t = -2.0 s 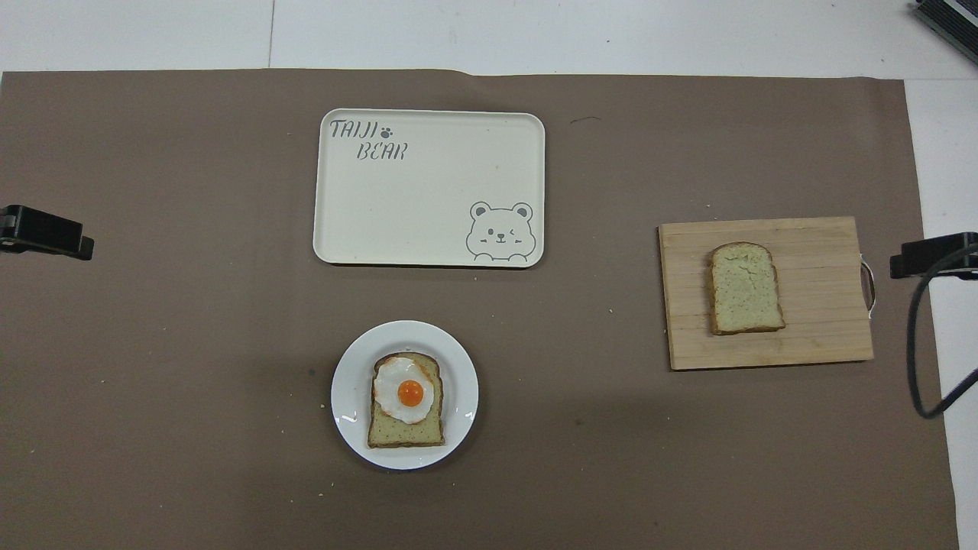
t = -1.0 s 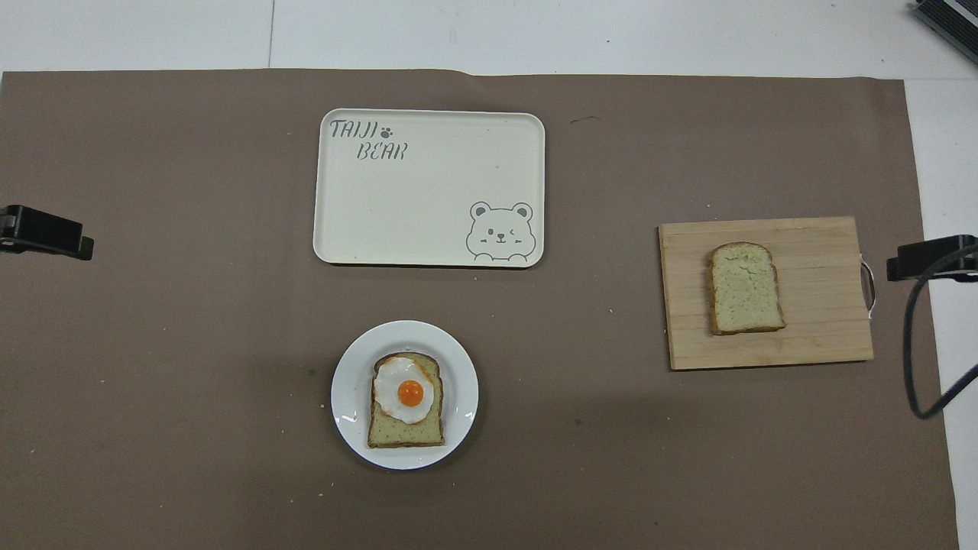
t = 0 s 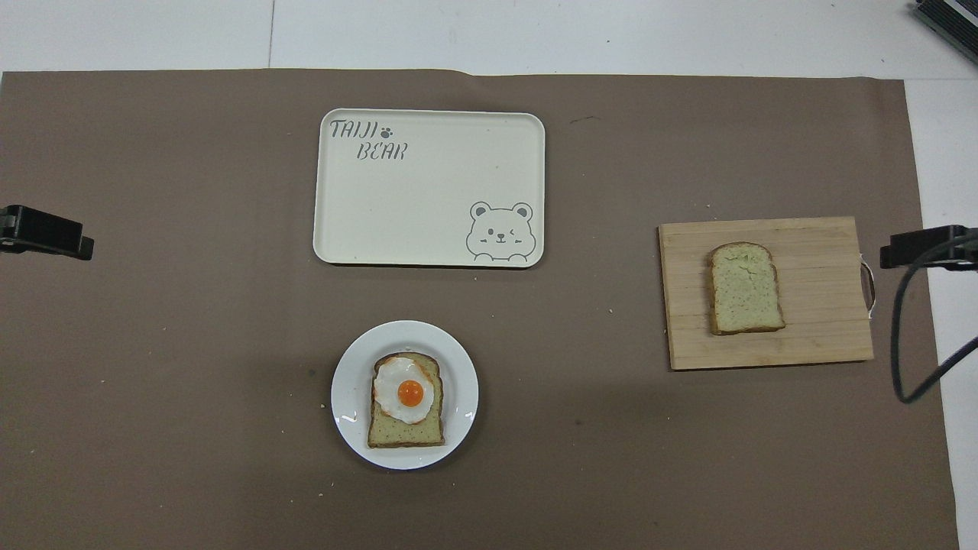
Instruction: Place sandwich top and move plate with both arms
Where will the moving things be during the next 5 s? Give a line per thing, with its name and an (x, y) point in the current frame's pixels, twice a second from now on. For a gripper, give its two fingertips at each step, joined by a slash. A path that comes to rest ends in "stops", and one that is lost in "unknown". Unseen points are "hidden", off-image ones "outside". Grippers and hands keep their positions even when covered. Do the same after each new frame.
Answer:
robot's right gripper: outside/(889, 258) (947, 233)/(863, 229) (917, 223)/(838, 225) (872, 209)/(804, 217) (845, 202)/(784, 209) (812, 210)/(757, 217) (807, 242)/(757, 251) (792, 256)/(746, 265) (770, 261)/(759, 263) (766, 261)/(764, 261) (773, 252)/(771, 252)

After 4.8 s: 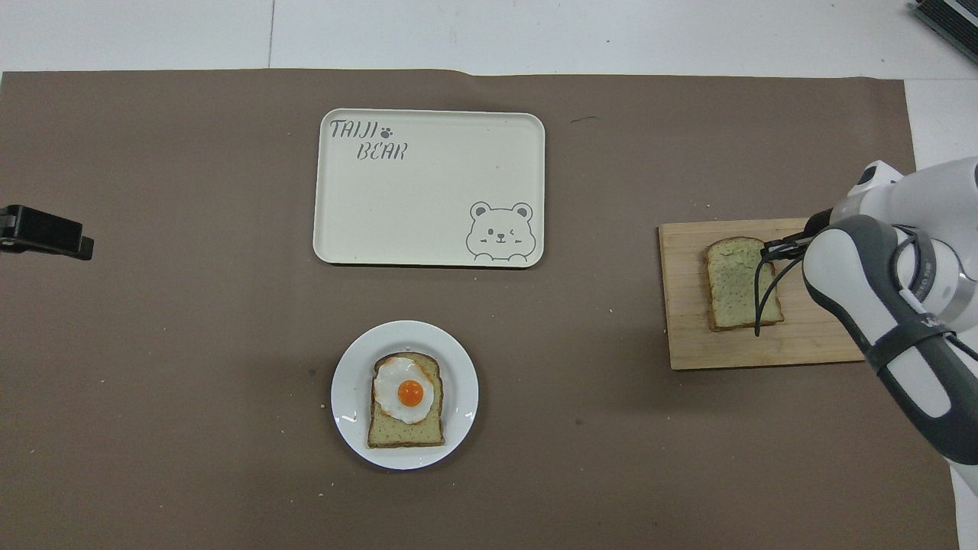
plain bread slice: (743, 284) (758, 283) (764, 285) (718, 301) (626, 324) (553, 354) (482, 375) (423, 389) (403, 401) stops
robot's left gripper: (84, 251)/outside (84, 251)/outside (84, 251)/outside (84, 251)/outside (84, 251)/outside (84, 251)/outside (84, 251)/outside (84, 250)/outside (104, 251)/(27, 250) (135, 257)/(72, 254) (137, 268)/(82, 261)
robot's right gripper: (768, 254)/(766, 255) (788, 250)/(786, 250) (801, 254)/(799, 255) (757, 268)/(755, 268) (654, 290)/(651, 290) (591, 321)/(588, 321) (523, 341)/(521, 340) (451, 361)/(448, 361) (429, 380)/(426, 380) (439, 380)/(437, 380) (439, 375)/(436, 375)

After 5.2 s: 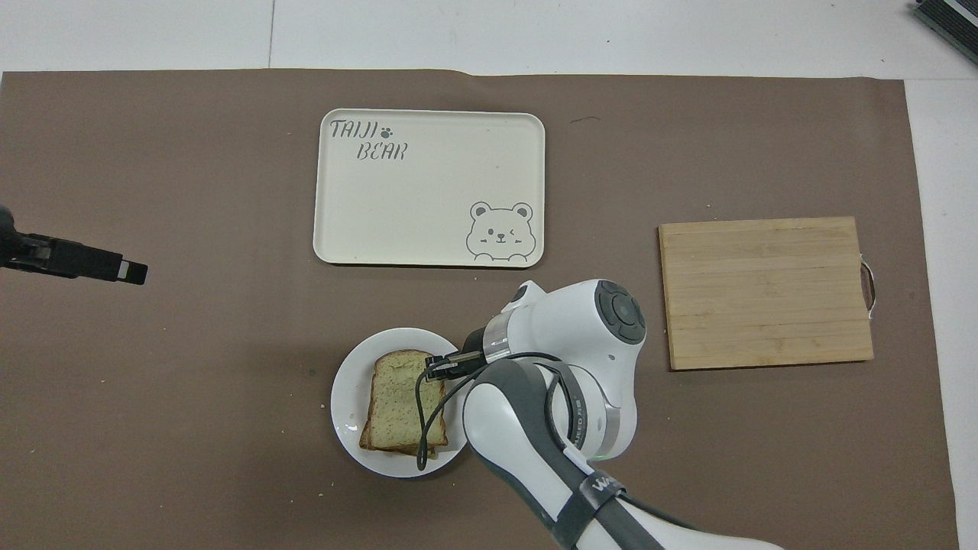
robot's left gripper: (140, 274)/(86, 268) (143, 277)/(90, 270) (160, 281)/(117, 278) (175, 293)/(139, 285) (206, 302)/(171, 291) (244, 298)/(212, 293) (290, 302)/(261, 304) (304, 323)/(277, 326) (315, 342)/(288, 346) (339, 375)/(313, 377) (355, 402)/(338, 400)
robot's right gripper: (443, 373)/(431, 375) (466, 341)/(417, 348) (538, 280)/(488, 291) (617, 240)/(565, 255) (686, 217)/(629, 235) (779, 197)/(715, 210) (875, 208)/(800, 220) (938, 246)/(855, 245) (958, 266)/(872, 263) outside/(890, 271) outside/(896, 276)

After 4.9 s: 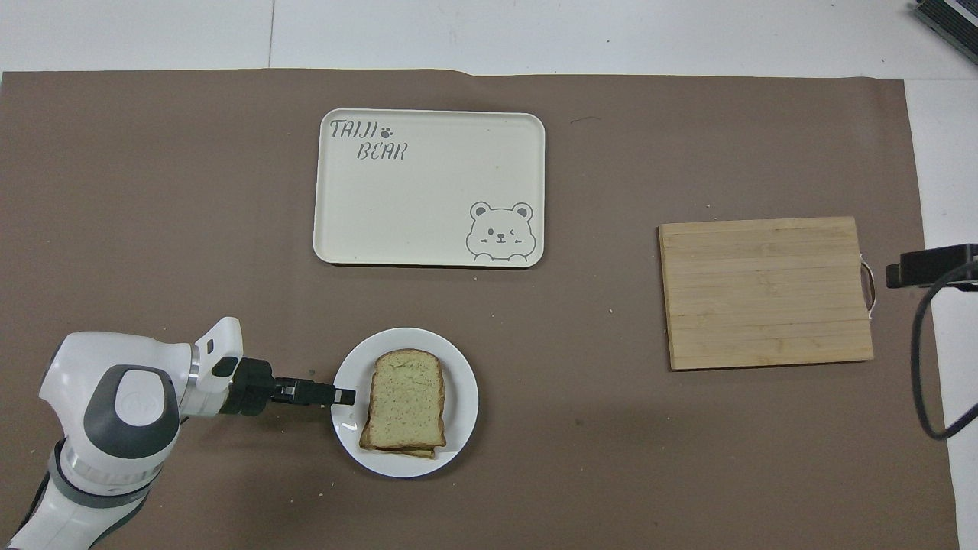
plain bread slice: (406, 400) (414, 400) (417, 399) (417, 383) (404, 350) (391, 314) (381, 270) (376, 211) (376, 171) (376, 153) (404, 157)
white round plate: (405, 402) (410, 402) (413, 402) (410, 387) (398, 354) (386, 321) (375, 277) (370, 218) (370, 179) (370, 162) (398, 165)
bread slice with fried egg: (403, 408) (408, 408) (411, 409) (409, 393) (398, 361) (386, 327) (376, 283) (372, 225) (374, 186) (374, 168) (403, 171)
robot's left gripper: (352, 396)/(330, 394) (352, 404)/(347, 403) (352, 404)/(351, 404) (350, 391)/(349, 391) (332, 369)/(332, 369) (321, 331)/(321, 331) (308, 293)/(308, 294) (302, 236)/(301, 237) (305, 195)/(305, 196) (308, 184)/(307, 186) (340, 183)/(339, 185)

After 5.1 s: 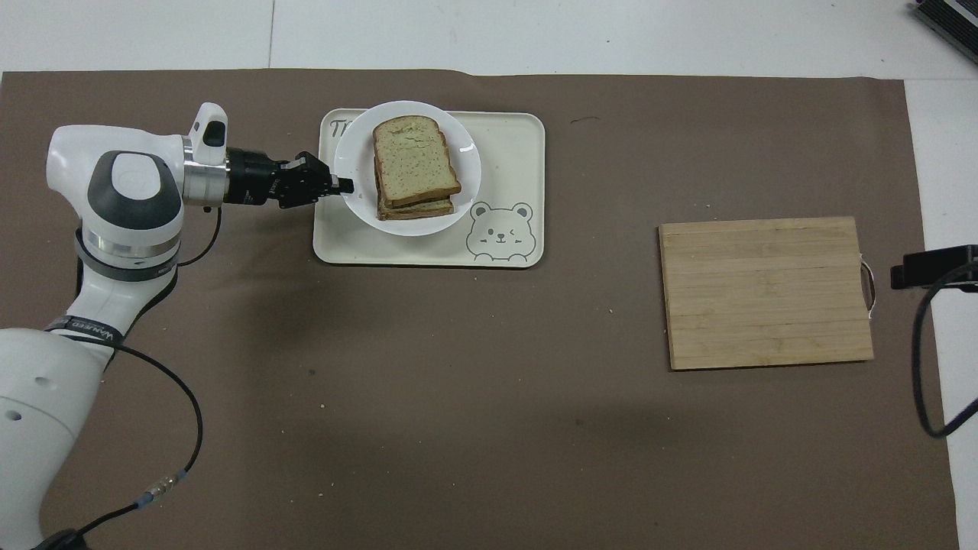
plain bread slice: (414, 160) (430, 173) stops
white round plate: (408, 168) (425, 179) stops
bread slice with fried egg: (413, 174) (428, 184) stops
robot's left gripper: (351, 186)/(350, 188) (376, 198)/(375, 199) (373, 179)/(353, 199) (335, 175)/(300, 197) (268, 180)/(215, 193) (175, 205)/(106, 209) (134, 223)/(56, 224) (117, 233)/(37, 234) (116, 234)/(35, 235) (102, 241)/(20, 244) (78, 275)/outside

